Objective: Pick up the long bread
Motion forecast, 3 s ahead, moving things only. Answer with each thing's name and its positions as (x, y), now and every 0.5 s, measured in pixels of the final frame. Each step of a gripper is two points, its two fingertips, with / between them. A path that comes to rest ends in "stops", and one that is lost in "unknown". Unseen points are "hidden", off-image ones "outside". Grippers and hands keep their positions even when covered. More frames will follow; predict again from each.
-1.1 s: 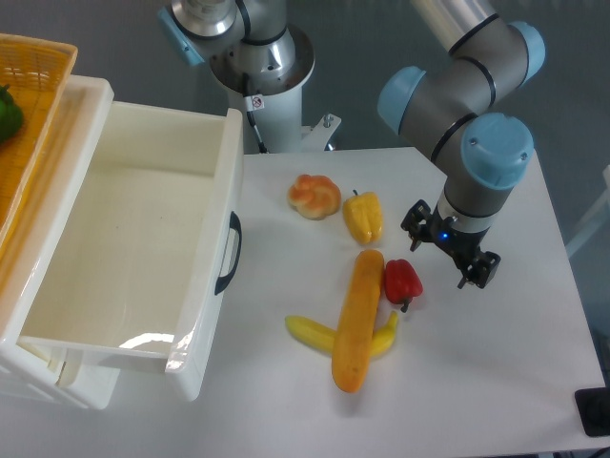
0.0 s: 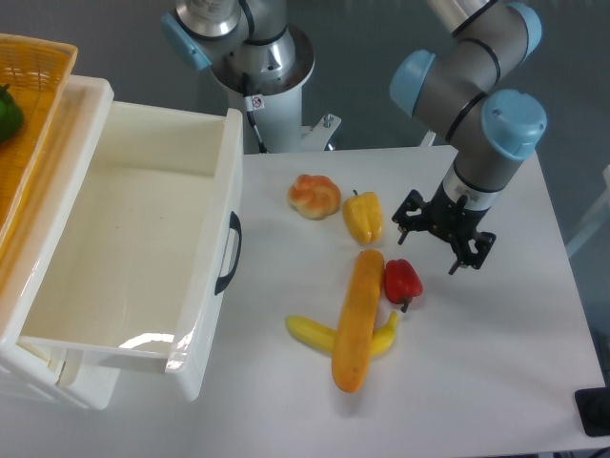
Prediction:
long bread: (358, 321) (358, 321) (358, 321) (358, 321) (364, 320) (380, 318) (400, 317)
gripper: (450, 271)/(404, 243) (422, 283)/(375, 259) (410, 312)/(361, 295) (384, 321)/(337, 305) (365, 316)/(342, 309) (374, 307)/(374, 307) (414, 307)/(414, 307)

